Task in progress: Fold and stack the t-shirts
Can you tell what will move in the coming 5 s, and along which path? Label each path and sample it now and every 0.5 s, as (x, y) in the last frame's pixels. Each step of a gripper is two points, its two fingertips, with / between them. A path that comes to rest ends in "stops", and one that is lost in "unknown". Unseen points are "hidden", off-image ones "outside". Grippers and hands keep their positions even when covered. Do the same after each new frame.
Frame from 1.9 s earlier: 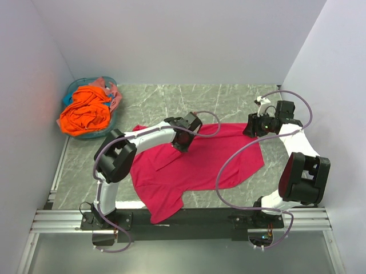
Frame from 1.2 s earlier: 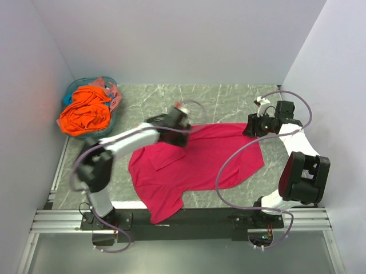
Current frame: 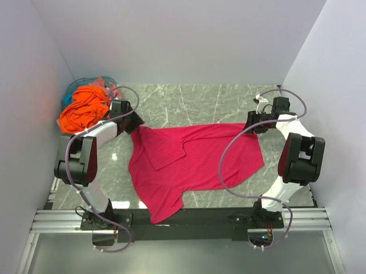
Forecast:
robot's left gripper: (137, 128)/(143, 122) (139, 127)/(142, 125) (137, 129)/(137, 129) (136, 129)/(136, 129) (136, 129)/(136, 129) (136, 129)/(136, 129) (135, 129)/(135, 129) (134, 127)/(134, 127) (132, 124)/(139, 118) (111, 122)/(123, 110) (127, 153)/(138, 141)
robot's right gripper: (243, 132)/(248, 131) (246, 130)/(252, 130) (247, 130)/(252, 131) (251, 134)/(255, 135) (252, 134)/(257, 135) (252, 135)/(256, 136) (255, 135)/(255, 135) (259, 133)/(259, 133) (260, 132)/(267, 132) (249, 157)/(251, 149) (241, 170)/(239, 161)

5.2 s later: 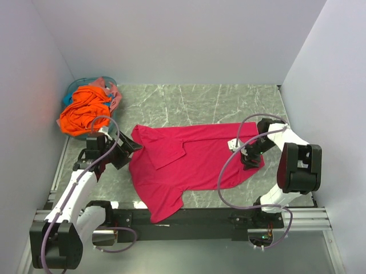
crimson t-shirt: (190, 162) (190, 162) (190, 162) (190, 162) (190, 162) (190, 162) (190, 162) (190, 162) (191, 162) (194, 153) (196, 144)
robot's left gripper: (131, 158)/(141, 146) (133, 158)/(142, 146) (134, 159)/(144, 148) (139, 161)/(148, 150) (138, 161)/(148, 150) (136, 139)/(144, 134) (138, 134)/(144, 130) (138, 136)/(144, 132) (140, 133)/(144, 131) (144, 125)/(146, 123) (147, 113)/(149, 112)
robot's right gripper: (243, 170)/(241, 161) (245, 168)/(242, 159) (243, 163)/(243, 163) (243, 166)/(243, 165) (244, 171)/(242, 161) (252, 138)/(259, 134) (255, 129)/(263, 131) (252, 129)/(258, 130) (254, 131)/(254, 131) (257, 121)/(257, 121) (260, 111)/(260, 111)

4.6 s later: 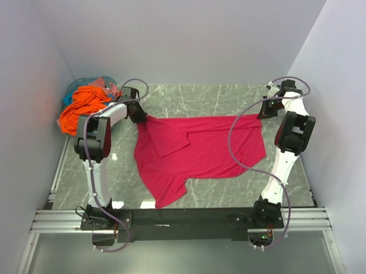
crimson t-shirt: (195, 151) (197, 143) stops
robot's left gripper: (145, 121)/(147, 120) (147, 112)/(150, 109) (129, 92)/(141, 88) (140, 157)/(150, 152) (140, 171)/(148, 163) (132, 164)/(139, 155) (128, 166)/(136, 156) (137, 166)/(144, 159) (153, 176)/(159, 173) (161, 197)/(169, 192) (163, 197)/(169, 193)
robot's right gripper: (258, 119)/(258, 119) (258, 110)/(262, 111) (259, 112)/(267, 110) (239, 143)/(243, 137) (195, 184)/(192, 174) (172, 196)/(168, 187) (170, 191)/(170, 191) (176, 179)/(175, 178) (190, 178)/(188, 172) (219, 150)/(221, 144) (224, 150)/(227, 144)

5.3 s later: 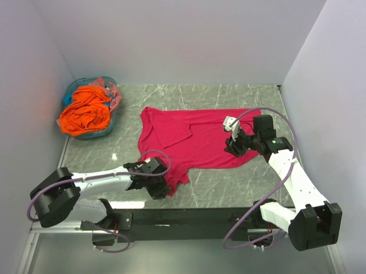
robot's left gripper: (165, 196)/(171, 192) (167, 192)/(169, 191) (168, 185)/(168, 185) (171, 185)/(171, 185) stops
robot's right gripper: (224, 150)/(227, 144) (226, 149)/(228, 143) (249, 160)/(251, 153) (252, 151)/(252, 144) (249, 148)/(248, 141) (248, 147)/(248, 142) (248, 146)/(247, 139) (246, 146)/(246, 140) (247, 147)/(246, 141) (246, 145)/(246, 144) (248, 146)/(248, 146)

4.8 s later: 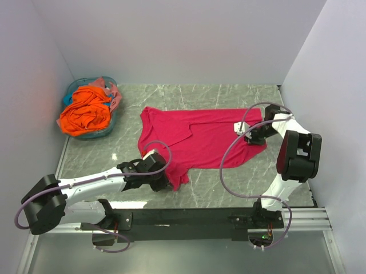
crimson t-shirt: (197, 141) (198, 141) (199, 141) (201, 138) (201, 136) (201, 135) (201, 134) stops
robot's left gripper: (172, 186)/(172, 186) (171, 185)/(171, 185) (165, 178)/(165, 178) (160, 167)/(160, 167) (153, 152)/(153, 152) (150, 148)/(150, 148) (149, 143)/(149, 143) (150, 136)/(150, 136) (155, 129)/(155, 129) (158, 125)/(158, 125) (160, 123)/(160, 123)
robot's right gripper: (248, 145)/(248, 144) (258, 151)/(258, 151) (263, 163)/(263, 163) (264, 160)/(264, 160) (264, 155)/(264, 155) (262, 150)/(262, 150) (260, 145)/(260, 145) (262, 141)/(262, 141) stops

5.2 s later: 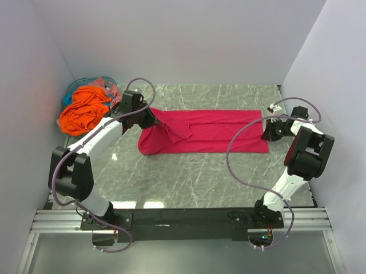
robot's left gripper: (160, 122)/(160, 122) (161, 120)/(161, 120) (164, 117)/(164, 117) (170, 110)/(170, 110) (171, 115)/(171, 115) (167, 114)/(170, 113) (147, 95)/(161, 90) (107, 121)/(123, 113) (103, 135)/(120, 127) stops
robot's right gripper: (261, 138)/(261, 138) (261, 136)/(261, 136) (261, 128)/(267, 127) (258, 128)/(264, 126) (256, 130)/(262, 128) (252, 131)/(259, 129) (225, 133)/(230, 127) (175, 132)/(179, 126) (172, 132)/(176, 126) (173, 137)/(176, 132) (176, 133)/(176, 132)

